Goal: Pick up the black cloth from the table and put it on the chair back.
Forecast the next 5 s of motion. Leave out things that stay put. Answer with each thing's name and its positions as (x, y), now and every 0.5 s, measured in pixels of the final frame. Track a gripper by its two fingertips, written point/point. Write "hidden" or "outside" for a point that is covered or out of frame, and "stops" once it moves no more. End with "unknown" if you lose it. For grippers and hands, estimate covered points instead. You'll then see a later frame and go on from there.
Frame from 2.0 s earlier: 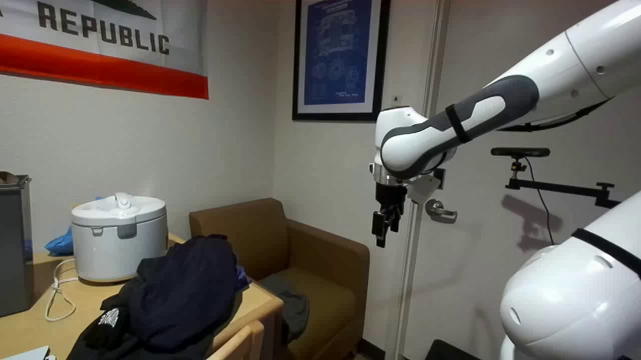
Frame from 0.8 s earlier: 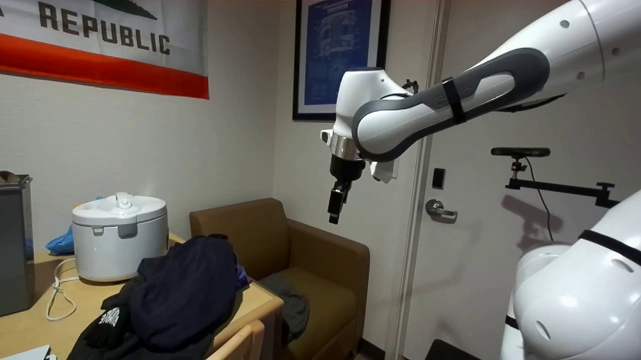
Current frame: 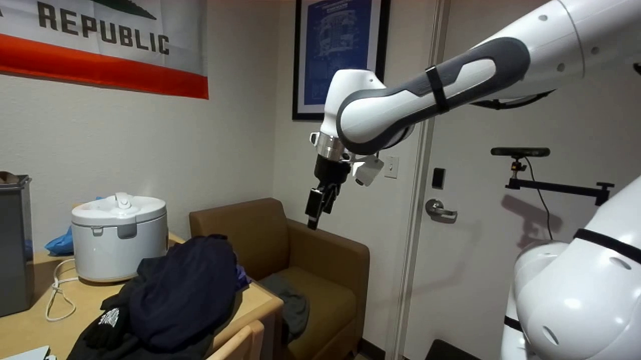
gripper: (324, 213)/(311, 227) (281, 213)/(259, 225) (277, 219)/(253, 230) (228, 246)/(188, 250) (208, 259)/(163, 261) (202, 262)/(158, 258) (218, 282)/(181, 273) (231, 294)/(200, 281) (211, 292)/(180, 279) (202, 306)/(170, 292) (202, 292)/(170, 281)

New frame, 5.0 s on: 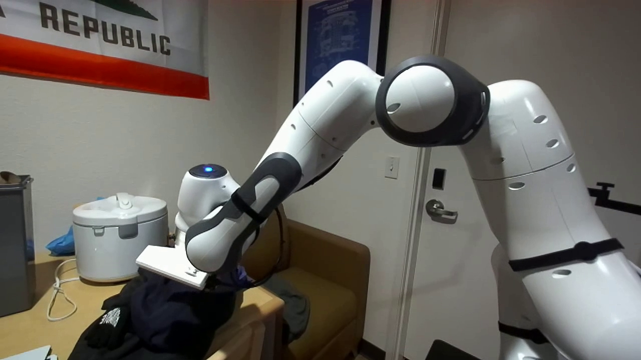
dark navy-black cloth: (184, 295) (183, 296) (183, 299) (183, 300) (183, 299) (185, 296) (192, 297) (197, 300) (204, 303) (208, 306) (199, 310)
gripper: (202, 292)/(170, 281) (206, 298)/(173, 288) (213, 305)/(184, 296) (203, 306)/(192, 303) (193, 295)/(191, 295) (182, 272)/(181, 271) (184, 271)/(183, 271) (188, 266)/(187, 266) (201, 261)/(200, 261) (203, 261)/(201, 260) (188, 267)/(186, 266)

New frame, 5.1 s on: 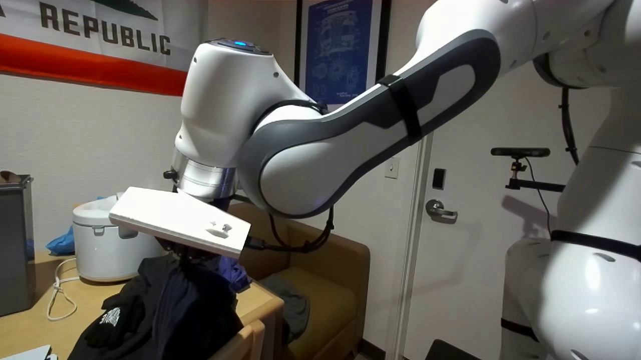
dark navy-black cloth: (195, 311) (189, 314) (186, 320) (184, 332) (186, 345) (190, 351) (195, 354) stops
gripper: (184, 267)/(182, 267) (176, 268)/(174, 267) (177, 272)/(174, 272) (185, 299)/(183, 298) (205, 359)/(203, 358) outside outside outside outside outside outside

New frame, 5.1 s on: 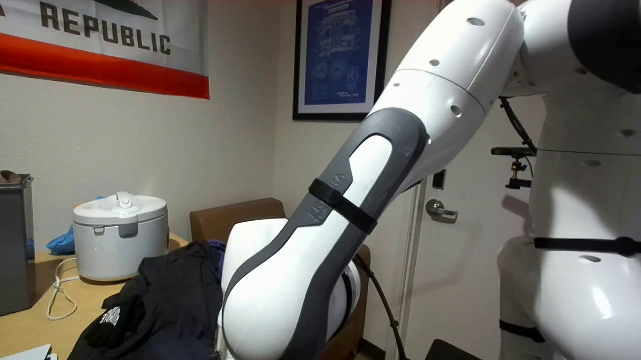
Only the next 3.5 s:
gripper: outside outside outside outside outside outside/(237, 345) outside/(255, 355) unknown

